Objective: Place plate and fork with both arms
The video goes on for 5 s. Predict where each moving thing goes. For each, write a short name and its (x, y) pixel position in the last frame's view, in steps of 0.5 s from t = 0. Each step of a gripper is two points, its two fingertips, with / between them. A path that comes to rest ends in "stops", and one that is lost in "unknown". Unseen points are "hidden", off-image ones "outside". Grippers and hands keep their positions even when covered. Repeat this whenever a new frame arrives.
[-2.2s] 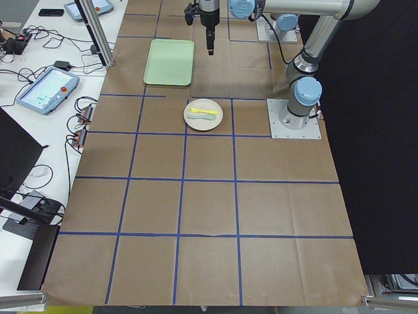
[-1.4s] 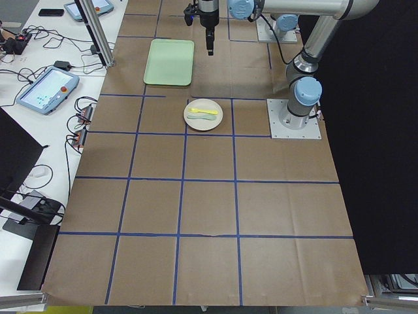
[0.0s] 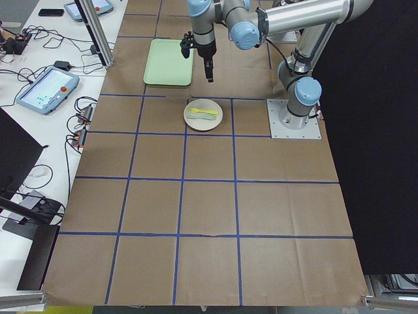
white round plate: (203, 114) (203, 114) (203, 114) (203, 114) (203, 114) (203, 114) (203, 114) (203, 114) (201, 113) (195, 102) hidden
robot's left gripper: (211, 83)/(211, 68) (211, 109)/(210, 93) (209, 121)/(208, 106) (204, 132)/(202, 116) (204, 136)/(202, 120) (204, 137)/(202, 122) (204, 133)/(203, 127) (203, 130)/(203, 126) (203, 128)/(203, 128) (196, 118)/(196, 118) (179, 93)/(179, 93)

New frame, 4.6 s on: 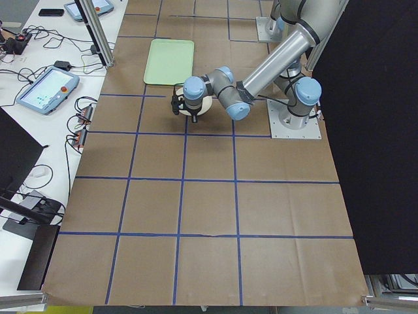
white round plate: (194, 101) hidden hidden hidden hidden hidden hidden hidden hidden (168, 63) (168, 63)
robot's left gripper: (194, 116)/(194, 115) (177, 91)/(177, 91) (165, 79)/(165, 78) (162, 77)/(162, 77) (165, 77)/(165, 76) (164, 81)/(165, 77) (163, 82)/(165, 69) (167, 75)/(171, 62) (191, 61)/(194, 48) (208, 51)/(210, 38) (209, 50)/(212, 37)
robot's right gripper: outside outside outside outside outside outside outside outside outside outside (190, 7)/outside

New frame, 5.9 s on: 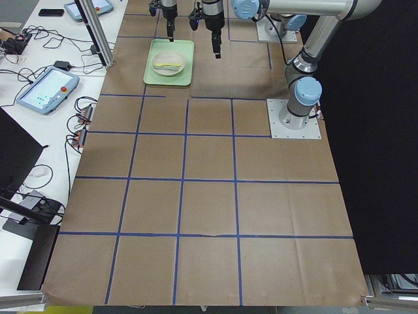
yellow plastic fork: (168, 65) (168, 65) (168, 65) (168, 65) (168, 65) (168, 65) (168, 65) (167, 64) (167, 64) (166, 57) (167, 49)
robot's left gripper: (219, 58)/(219, 46) (216, 61)/(215, 49) (212, 60)/(210, 48) (210, 59)/(210, 47) (210, 59)/(210, 46) (210, 59)/(211, 46) (211, 58)/(211, 45) stops
robot's right gripper: (171, 42)/(173, 31) (169, 53)/(170, 43) (170, 58)/(171, 51) (171, 62)/(171, 56) (170, 64)/(171, 59) (170, 66)/(170, 61) (169, 67)/(170, 62) (169, 67)/(169, 63) (168, 66)/(169, 64) (167, 62)/(167, 60) (168, 49)/(169, 47)

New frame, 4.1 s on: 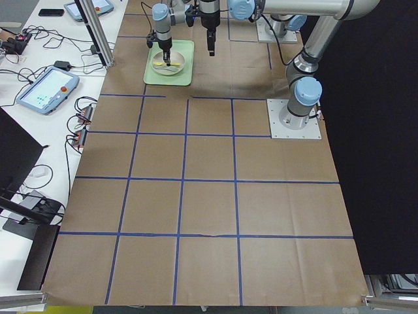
yellow plastic fork: (167, 64) (166, 55) (167, 47) (169, 41) (170, 41) (170, 43) (170, 46) stops
robot's right gripper: (168, 66)/(168, 64) (167, 59)/(168, 57) (169, 45)/(169, 43) (171, 40)/(171, 38) (171, 46)/(172, 45) (170, 48)/(171, 43) (171, 37)/(172, 28) (185, 11)/(186, 2) outside stops

